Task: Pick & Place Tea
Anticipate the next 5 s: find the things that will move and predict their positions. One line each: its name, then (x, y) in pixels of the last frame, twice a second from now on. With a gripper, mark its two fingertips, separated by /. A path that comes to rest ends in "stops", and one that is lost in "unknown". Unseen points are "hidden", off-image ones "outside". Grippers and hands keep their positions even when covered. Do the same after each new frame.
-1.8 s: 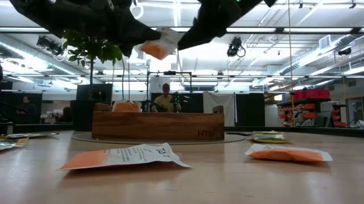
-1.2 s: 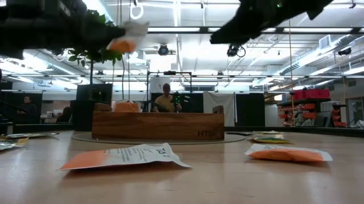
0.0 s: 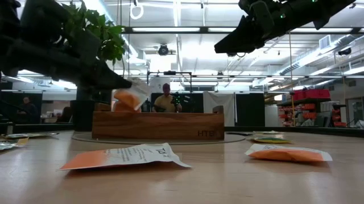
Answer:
orange and white tea packet: (131, 95) (131, 97) (130, 100) (128, 105) (125, 112) stops
orange and white tea packet: (288, 154) (288, 154) (288, 154) (288, 154) (288, 154) (288, 154) (288, 154) (288, 154) (288, 154) (283, 152) (275, 148)
robot's left gripper: (131, 86)/(131, 86) (131, 90)/(131, 90) (128, 95)/(129, 94) (128, 92)/(130, 89) (130, 83)/(133, 78) (130, 68)/(130, 62) (118, 63)/(114, 56) (117, 62)/(113, 55) (118, 63)/(114, 55) (117, 63)/(114, 56) (117, 65)/(113, 58)
robot's right gripper: (215, 47)/(215, 50) (215, 47)/(215, 50) (215, 48)/(215, 51) (216, 51)/(216, 54) (217, 52)/(217, 55) (218, 50)/(217, 53) (219, 53)/(218, 56) (248, 54)/(239, 62) (275, 85)/(261, 94) (276, 141)/(263, 142) (275, 151)/(263, 147)

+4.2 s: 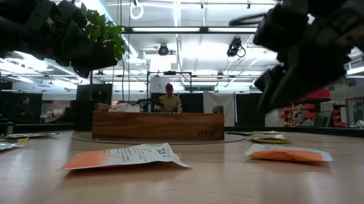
orange and white tea packet: (288, 154) (280, 150) (271, 147) (268, 148) (268, 148) (268, 147) (268, 147) (267, 147) (264, 143) (255, 129) (241, 105)
robot's right gripper: (273, 108)/(260, 115) (278, 150)/(265, 148) (264, 144)/(257, 141) (256, 125)/(247, 122) (263, 149)/(253, 143) (258, 147)/(257, 146) (275, 113)/(270, 115) (291, 134)/(285, 140) (285, 160)/(279, 157) (276, 155)/(275, 155) (265, 123)/(265, 123)

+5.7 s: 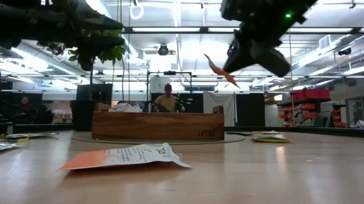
orange and white tea packet: (221, 71) (208, 61) (195, 50) (191, 51) (184, 51) (173, 57) (152, 67) (130, 76) (122, 81) (123, 93) (123, 103)
robot's left gripper: (125, 40)/(124, 27) (150, 35)/(151, 23) (173, 40)/(174, 26) (173, 39)/(174, 25) (172, 45)/(174, 33) (170, 51)/(170, 51) (151, 58)/(151, 58) (129, 54)/(129, 54) (121, 70)/(121, 70) (124, 77)/(124, 77) (126, 94)/(126, 93)
robot's right gripper: (224, 72)/(224, 72) (204, 56)/(204, 56) (197, 49)/(197, 49) (194, 51)/(194, 51) (186, 45)/(186, 45) (187, 47)/(187, 45) (204, 52)/(202, 48) (215, 58)/(214, 54) (220, 71)/(219, 68) stops

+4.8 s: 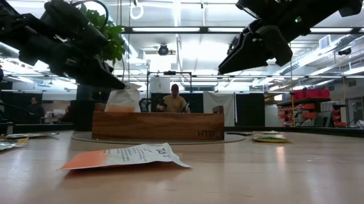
orange and white tea packet: (123, 101) (123, 105) (123, 108) (123, 112) stops
orange and white tea packet: (126, 157) (126, 157) (126, 157) (126, 157) (126, 157) (126, 157) (126, 157) (120, 157) (120, 155) (146, 143) (166, 122)
robot's left gripper: (124, 87)/(124, 87) (126, 106)/(126, 106) (128, 91)/(126, 89) (125, 56)/(121, 51) (121, 48)/(115, 42) (121, 47)/(115, 41) (121, 48)/(115, 42) (121, 49)/(115, 42) (121, 49)/(115, 42) (122, 44)/(116, 37) (123, 49)/(118, 40)
robot's right gripper: (220, 71)/(219, 68) (220, 72)/(220, 68) (220, 73)/(220, 69) (220, 67)/(218, 68) (209, 65)/(203, 74) (178, 108)/(175, 115) (164, 129)/(166, 134) (160, 145)/(161, 147) (162, 168)/(163, 165) (193, 146)/(193, 146) (186, 98)/(186, 98)

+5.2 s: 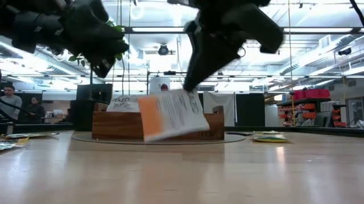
orange and white tea packet: (173, 114) (170, 105) (171, 102) (167, 96) (163, 72) (142, 23) (136, 2) (143, 3) (149, 5) (156, 15) (164, 32)
robot's left gripper: (129, 48)/(124, 38) (150, 64)/(144, 52) (158, 79)/(151, 61) (151, 81)/(149, 77) (151, 65)/(151, 65) (125, 15)/(125, 15) outside outside outside (144, 10)/(140, 4) (159, 41)/(158, 34)
robot's right gripper: (187, 88)/(187, 88) (187, 82)/(187, 82) (181, 69)/(181, 69) (178, 66)/(178, 66) (195, 31)/(191, 31) (193, 16)/(192, 24) outside/(179, 9) outside outside (180, 14)/(180, 14) (185, 42)/(185, 42)

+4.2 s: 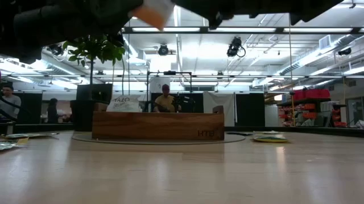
orange and white tea packet: (152, 6) (160, 23) (167, 40) (175, 57) (164, 48) (154, 40) (143, 32) (129, 79) (126, 97) (123, 104) (121, 109)
robot's left gripper: (144, 2)/outside (148, 26)/(145, 21) (164, 37)/(160, 28) (166, 43)/(164, 35) (166, 50)/(166, 50) (165, 50)/(165, 50) (130, 29)/(130, 29) (120, 75)/(120, 75) (116, 94)/(116, 94) (111, 95)/(111, 95) (109, 101)/(109, 101)
robot's right gripper: outside (186, 42)/(186, 42) (187, 49)/(187, 49) (187, 49)/(187, 49) (187, 48)/(187, 49) (188, 47)/(188, 49) (203, 33)/(202, 37) (221, 50)/(220, 54) (222, 52)/(221, 55) stops

